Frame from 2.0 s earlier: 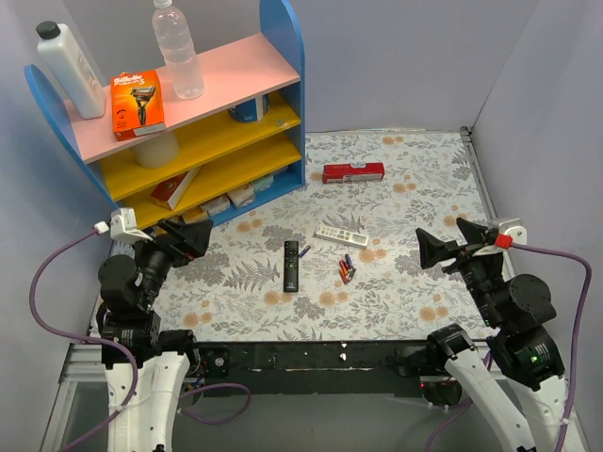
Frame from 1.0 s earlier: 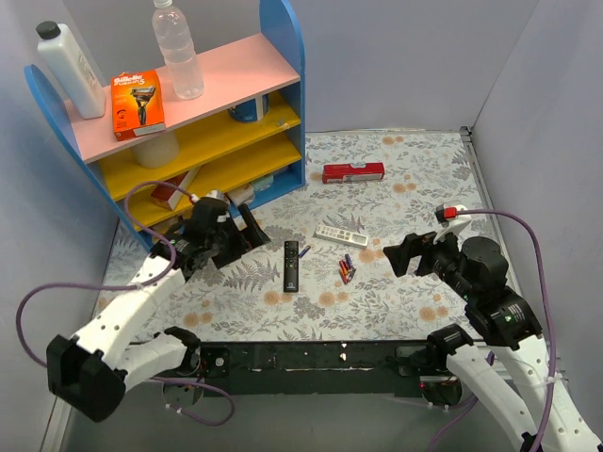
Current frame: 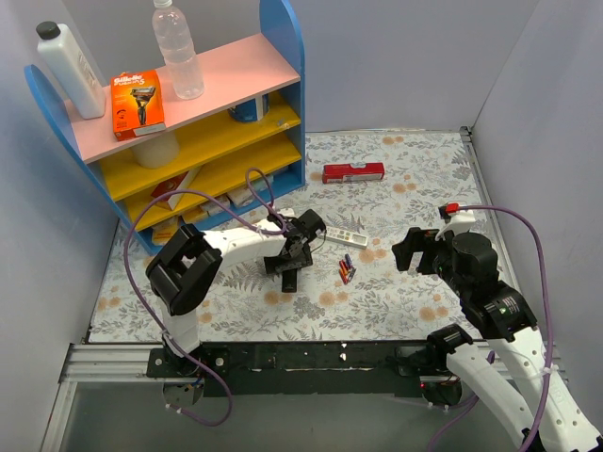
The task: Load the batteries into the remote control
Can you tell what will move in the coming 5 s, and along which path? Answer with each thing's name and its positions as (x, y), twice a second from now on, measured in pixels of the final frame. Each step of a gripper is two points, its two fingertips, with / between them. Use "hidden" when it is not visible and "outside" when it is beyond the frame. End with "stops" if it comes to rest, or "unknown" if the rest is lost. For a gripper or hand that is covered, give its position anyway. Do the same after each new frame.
black remote control: (289, 266) (288, 266) (278, 268) (296, 239) (308, 227) (313, 221) (308, 216) (299, 220) (295, 222) (290, 229) (283, 239)
black battery cover: hidden hidden hidden (301, 257) (312, 251) (316, 245) (312, 240) hidden hidden hidden (296, 258)
robot's left gripper: (274, 270)/(298, 266) (279, 267)/(294, 264) (270, 267)/(284, 264) (292, 238)/(302, 234) (309, 225)/(314, 223) (316, 221)/(320, 221) (295, 214)/(311, 215) (274, 218)/(300, 210) (278, 223)/(303, 211) (292, 214)/(296, 212) (277, 224)/(280, 222)
robot's right gripper: (394, 246)/(426, 243) (390, 248)/(420, 245) (362, 264)/(385, 256) (341, 265)/(353, 255) (323, 265)/(328, 253) (308, 258)/(309, 247) (302, 249)/(305, 242) (292, 258)/(302, 251) (294, 255)/(305, 247) (294, 257)/(304, 249) (289, 257)/(305, 242)

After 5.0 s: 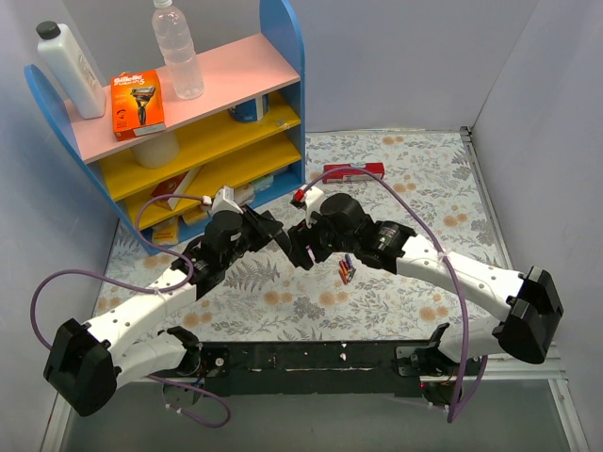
black remote control: (283, 239) (281, 235) (281, 235) (281, 234) (275, 229) (258, 216) (253, 220) (250, 241) (251, 248) (251, 250) (254, 255)
black battery cover: (296, 258) (294, 253) (294, 253) (295, 253) (296, 253) hidden hidden (321, 279) stops
robot's left gripper: (277, 225)/(280, 223) (279, 222)/(281, 220) (278, 223)/(281, 221) (279, 221)/(282, 219) (275, 219)/(278, 217) (246, 201)/(248, 198) (245, 209)/(247, 207) (245, 225)/(248, 224) (248, 231)/(250, 231) (249, 235)/(251, 234) (252, 239)/(254, 239)
robot's right gripper: (289, 256)/(305, 241) (286, 253)/(300, 238) (288, 249)/(294, 242) (286, 251)/(296, 240) (286, 250)/(295, 240) (302, 275)/(309, 264) (311, 272)/(320, 264) (312, 276)/(323, 269) (310, 282)/(328, 272) (326, 255)/(338, 250) (346, 249)/(351, 248)

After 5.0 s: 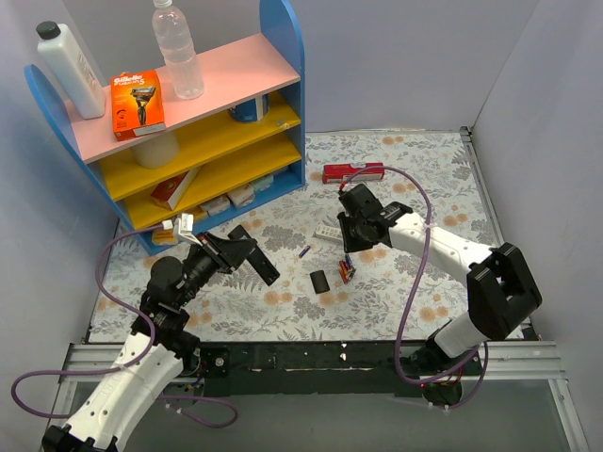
black remote control: (254, 255) (256, 256) (259, 256) (261, 255) (265, 254) (270, 246) (270, 240) (270, 236) stops
blue and purple battery: (349, 261) (349, 261) (349, 258) (349, 254) (346, 247) (323, 231) (288, 243) hidden hidden hidden hidden
robot's left gripper: (252, 239)/(255, 239) (254, 240)/(257, 239) (256, 240)/(258, 240) (256, 240)/(258, 239) (263, 237)/(265, 237) (268, 229)/(269, 228) (268, 224)/(269, 223) (267, 219)/(268, 218) stops
robot's right gripper: (346, 249)/(351, 248) (347, 252)/(350, 251) (347, 256)/(350, 256) (347, 255)/(348, 255) (346, 237)/(348, 236) (317, 218)/(318, 218) (279, 232)/(280, 231) (276, 234)/(277, 233) (275, 239)/(276, 238) (278, 243)/(279, 242) (277, 244)/(280, 241)

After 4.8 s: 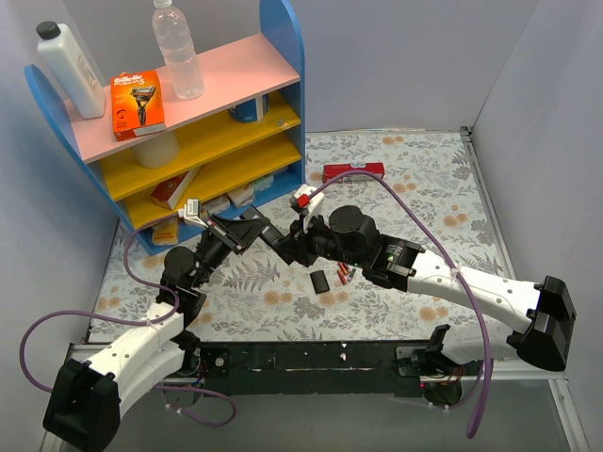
black remote control: (269, 235) (268, 235) (268, 235) (273, 242) (280, 241) (282, 242) (283, 243) (283, 242) (282, 240) (281, 238) (279, 235)
blue and purple battery: hidden (278, 247) (280, 249) (285, 259) (288, 259) (290, 261) hidden hidden hidden hidden hidden
robot's left gripper: (267, 218)/(267, 217) (266, 218)/(266, 217) (266, 220)/(266, 219) (272, 225)/(272, 224) (281, 223)/(282, 223) (283, 225)/(284, 224) (285, 225)/(286, 224) (286, 225)/(287, 225) (286, 222)/(286, 222) (284, 219)/(284, 219) (284, 216)/(284, 216)
robot's right gripper: (278, 243)/(279, 242) (276, 246)/(280, 241) (276, 250)/(284, 239) (283, 248)/(293, 227) (290, 256)/(290, 237) (287, 260)/(287, 248) (284, 261)/(283, 252) (282, 260)/(281, 254) (282, 258)/(281, 253) (281, 257)/(281, 250) (282, 260)/(282, 247)

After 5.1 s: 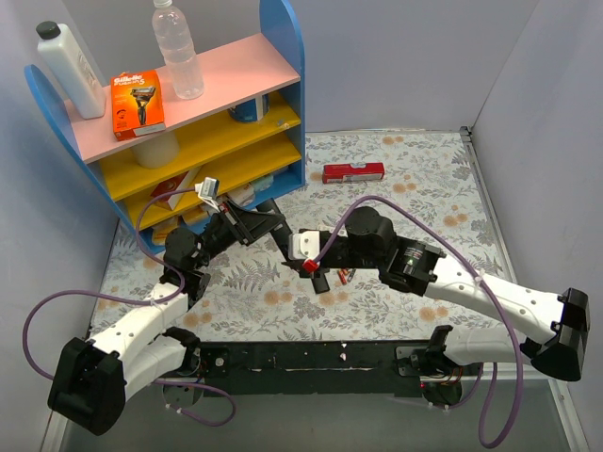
black remote control: (279, 234) (276, 234) (271, 236) (271, 238) (270, 236) (269, 239) (266, 238) (265, 239) (266, 240) stops
robot's left gripper: (283, 214)/(283, 214) (278, 216)/(278, 215) (271, 220)/(272, 218) (269, 221)/(271, 219) (268, 220)/(269, 218) (265, 223)/(267, 221) (262, 223)/(264, 220) (261, 224)/(263, 222) (264, 224)/(264, 222) stops
robot's right gripper: (282, 262)/(282, 245) (279, 267)/(281, 243) (276, 268)/(279, 244) (273, 269)/(278, 245) (268, 269)/(276, 245) (263, 269)/(272, 247) (259, 266)/(269, 244) (260, 270)/(270, 246) (262, 268)/(272, 243) (266, 270)/(273, 245) (267, 270)/(274, 245)

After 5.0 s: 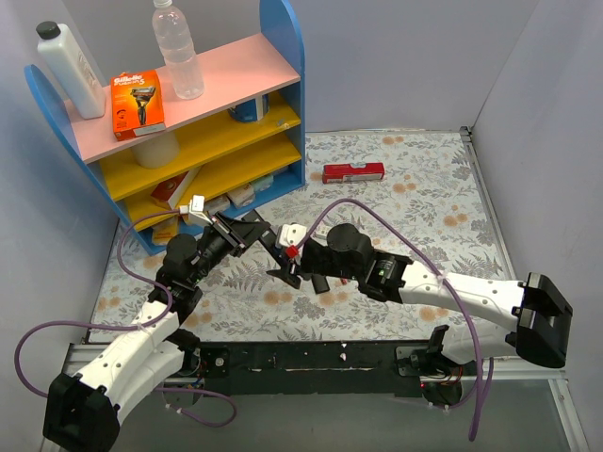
robot's right gripper: (267, 270)/(274, 244) (269, 265)/(276, 239) (285, 243)/(295, 222) (286, 245)/(295, 227) (287, 226)/(293, 220) (284, 241)/(287, 239) (284, 245)/(286, 244) (280, 247)/(282, 246) (280, 247)/(282, 246) (278, 246)/(284, 241) (279, 241)/(285, 234)

